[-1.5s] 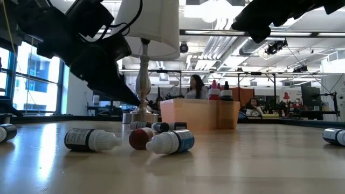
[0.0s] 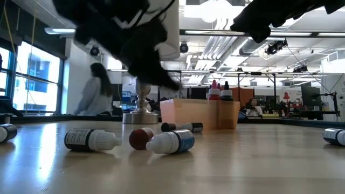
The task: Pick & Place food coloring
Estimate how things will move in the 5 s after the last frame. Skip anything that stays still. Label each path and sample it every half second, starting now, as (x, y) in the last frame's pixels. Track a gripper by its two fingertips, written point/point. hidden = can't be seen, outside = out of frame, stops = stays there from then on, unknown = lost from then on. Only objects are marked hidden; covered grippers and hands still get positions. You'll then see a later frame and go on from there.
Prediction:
dark teal dropper bottle: (170, 127) (169, 127) (168, 127) (166, 127) (162, 127) (158, 127) (159, 114) (169, 95) hidden hidden hidden
robot's left gripper: (177, 91)/(178, 89) (191, 90)/(194, 90) (186, 93)/(189, 91) (169, 103)/(173, 99) (167, 117)/(174, 115) (162, 131)/(169, 132) (163, 129)/(165, 129) (185, 79)/(187, 79) (186, 94)/(189, 95) (163, 60)/(165, 57) (129, 45)/(128, 41)
robot's right gripper: (234, 21)/(231, 27) (234, 21)/(231, 27) (234, 21)/(231, 27) (234, 21)/(231, 27) (234, 21)/(231, 27) (234, 21)/(231, 27) (234, 21)/(231, 27) (234, 21)/(231, 27) (234, 21)/(231, 27) (231, 51)/(227, 56) (219, 20)/(212, 25)

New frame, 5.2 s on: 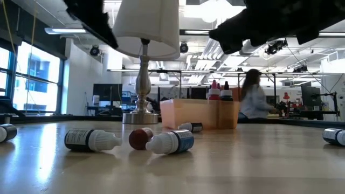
robot's left gripper: (117, 47)/(116, 44) (116, 45)/(111, 39) (122, 33)/(116, 26) (124, 32)/(118, 26) (123, 32)/(116, 25) (122, 33)/(117, 25) (122, 33)/(117, 25) (123, 32)/(118, 25) (125, 34)/(121, 26) stops
robot's right gripper: (218, 27)/(210, 32) outside/(316, 78) outside/(339, 146) (339, 119)/(311, 117) outside outside outside outside outside outside outside

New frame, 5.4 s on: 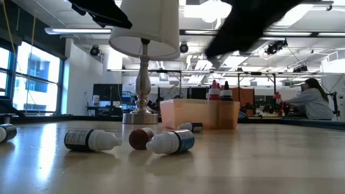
navy dropper bottle with white cap: (213, 60) (181, 86) (172, 93) hidden hidden hidden hidden hidden hidden hidden hidden
dark dropper bottle with white cap: (3, 133) (3, 133) (3, 133) (3, 133) (3, 133) (9, 134) (50, 126) (107, 107) (183, 68) (187, 79) hidden
robot's left gripper: (131, 25)/(127, 18) (132, 27)/(127, 21) (125, 23)/(116, 13) (72, 78)/(50, 70) (15, 110)/outside (19, 141)/outside (21, 141)/outside (117, 109)/(111, 112) (184, 69)/(186, 68) (189, 86)/(191, 85) (189, 82)/(193, 80)
robot's right gripper: (208, 56)/(208, 58) (180, 81)/(181, 81) (176, 89)/(178, 87) (175, 50)/(177, 51) (178, 50)/(179, 51) (178, 51)/(179, 51) (179, 51)/(180, 52) (214, 41)/(214, 42) (228, 29)/(229, 32) stops

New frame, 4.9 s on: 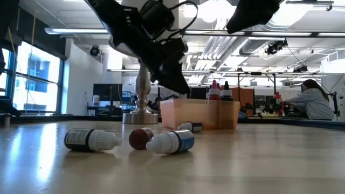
robot's left gripper: (187, 92)/(191, 91) (163, 42)/(165, 33) (135, 29)/(136, 22) (134, 31)/(135, 26) (134, 31)/(135, 26) (134, 31)/(135, 26) (134, 31)/(135, 26) (135, 35)/(136, 29) (135, 55)/(128, 46) (90, 84)/(63, 68) (103, 109)/(79, 99)
robot's right gripper: (228, 28)/(229, 31) (225, 55)/(224, 55) (191, 96)/(188, 94) (193, 119)/(190, 117) (196, 128)/(193, 125) (193, 128)/(191, 125) (182, 75)/(184, 74) (187, 86)/(188, 84) (186, 85)/(188, 82) (186, 82)/(188, 80) (185, 75)/(185, 70)

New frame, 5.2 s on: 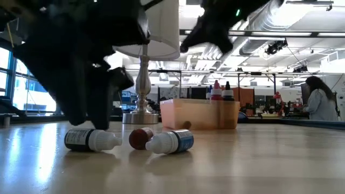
black dropper bottle with white label: (93, 140) (92, 140) (93, 141) (110, 130) (146, 104) (176, 82) hidden hidden hidden hidden hidden
red dropper bottle: (142, 138) (142, 138) (142, 138) (153, 136) (170, 132) (168, 131) (164, 131) stops
robot's left gripper: (100, 128)/(77, 121) (103, 131)/(82, 122) (103, 153)/(82, 150) (109, 148)/(103, 147) (146, 100)/(144, 100) (185, 89)/(186, 89) (190, 103)/(192, 104) (153, 66)/(156, 67) (99, 24)/(100, 24) (73, 50)/(70, 46) (97, 47)/(94, 39)
robot's right gripper: (184, 48)/(184, 44) (201, 10)/(203, 10) (203, 15)/(204, 14) (203, 14)/(204, 14) (205, 19)/(206, 18) (212, 29)/(213, 27) (219, 33)/(220, 29) (220, 30)/(222, 27) outside (194, 43)/(185, 42) (172, 102)/(160, 98)

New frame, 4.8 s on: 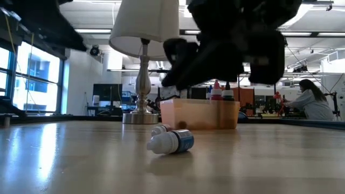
red dropper bottle: (164, 131) (160, 132) (156, 132) (152, 132) (165, 100) (182, 88) (182, 88) (181, 88) hidden hidden (199, 125)
robot's left gripper: (86, 50)/(82, 42) (110, 46)/(107, 36) (113, 47)/(109, 37) (112, 46)/(107, 36) (113, 48)/(109, 39) stops
robot's right gripper: (178, 82)/(166, 80) (163, 103)/(153, 100) (156, 134)/(147, 130) (156, 142)/(152, 141) (155, 74)/(155, 73) (181, 87)/(182, 86) (181, 87)/(181, 86) (182, 84)/(182, 82) (188, 102)/(189, 100) (183, 106)/(185, 103) (171, 74)/(168, 75)

